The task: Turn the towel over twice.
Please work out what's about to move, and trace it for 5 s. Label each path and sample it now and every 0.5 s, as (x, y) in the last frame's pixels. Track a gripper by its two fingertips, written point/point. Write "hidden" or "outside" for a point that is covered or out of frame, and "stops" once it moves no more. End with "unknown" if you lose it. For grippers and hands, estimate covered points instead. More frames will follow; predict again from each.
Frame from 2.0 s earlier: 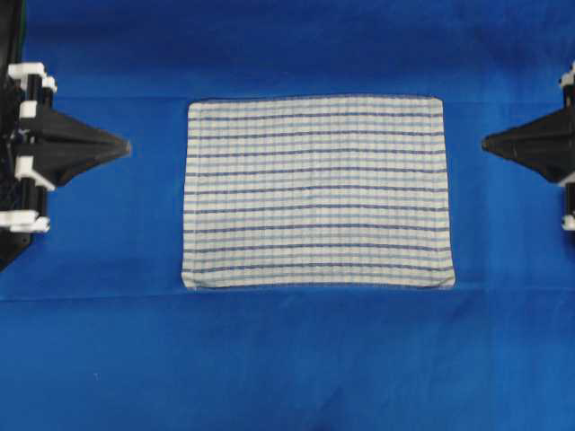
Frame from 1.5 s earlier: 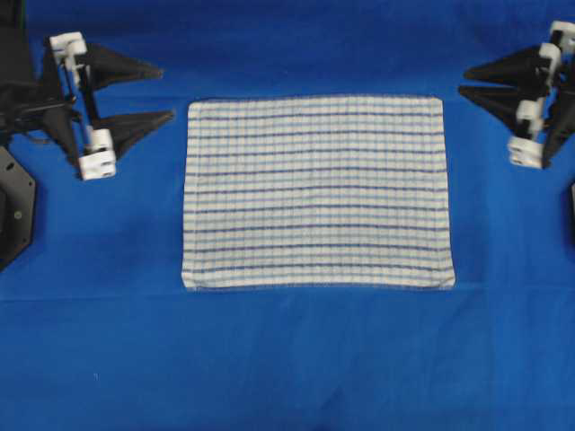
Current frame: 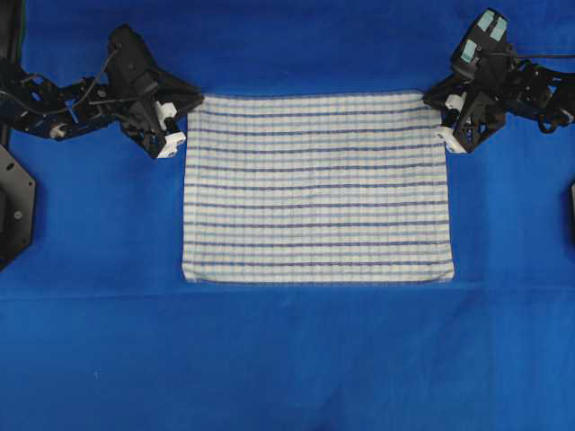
white towel with blue stripes: (316, 188) (320, 131) (325, 74) (329, 31) (326, 51) (325, 120) (315, 181) (314, 188) (314, 191) stops
robot's left gripper: (189, 98)/(193, 105) (189, 84)/(191, 89) outside outside (178, 13)/(181, 20) (194, 184)/(195, 190) (182, 270)/(181, 276) (180, 274)/(179, 281) (193, 254)/(183, 305) (166, 191)/(154, 250) (109, 154)/(102, 213)
robot's right gripper: (427, 106)/(435, 93) (431, 86)/(440, 73) outside outside (493, 9)/outside (451, 177)/(456, 162) (446, 267)/(448, 251) (442, 279)/(443, 263) (442, 293)/(444, 242) (468, 229)/(464, 165) (501, 192)/(504, 131)

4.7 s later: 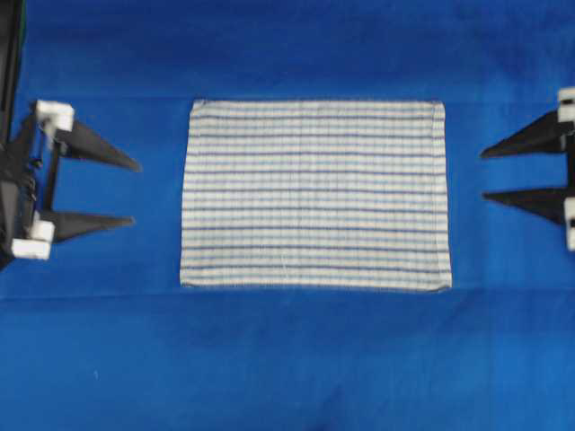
white towel with blue stripes: (314, 195) (314, 195) (314, 195) (314, 195) (314, 195) (314, 195) (315, 191) (317, 170) (323, 74) (322, 55) (314, 88)
robot's left gripper: (139, 164)/(130, 225) (105, 154)/(98, 213) (105, 149)/(99, 209) (143, 102)/(152, 156) (181, 85)/(198, 129) (189, 84)/(208, 122) (193, 109)/(196, 113) (196, 79)/(198, 84) outside outside (187, 103)/(188, 109)
robot's right gripper: (487, 209)/(485, 143) (500, 190)/(502, 130) (499, 190)/(502, 130) (459, 135)/(477, 83) (439, 115)/(465, 76) (426, 121)/(451, 85) (435, 109)/(443, 97) (437, 81)/(447, 69) outside outside (457, 97)/(466, 82)

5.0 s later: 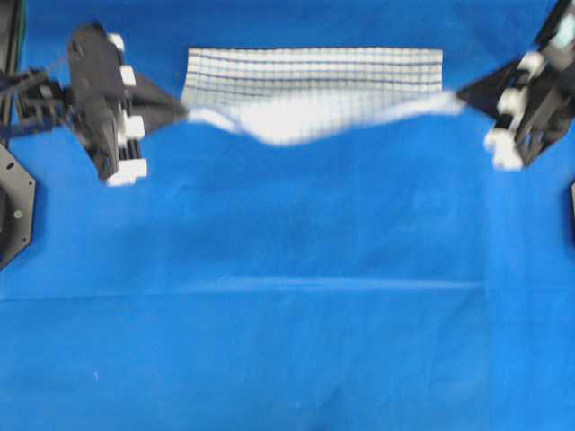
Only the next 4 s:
white towel with blue stripes: (314, 88) (314, 155) (307, 189) (305, 196) (305, 200) stops
robot's left gripper: (187, 103)/(188, 109) (194, 233)/(193, 238) (175, 283)/(174, 289) (173, 285)/(172, 291) (181, 253)/(164, 309) (174, 178)/(164, 239) (131, 99)/(135, 164) (125, 94)/(129, 160) (77, 105)/(82, 166)
robot's right gripper: (457, 97)/(466, 82) (435, 228)/(441, 213) (446, 283)/(450, 267) (443, 287)/(447, 271) (429, 288)/(441, 238) (444, 216)/(456, 153) (497, 150)/(518, 83) (498, 148)/(519, 81) (527, 146)/(547, 86)

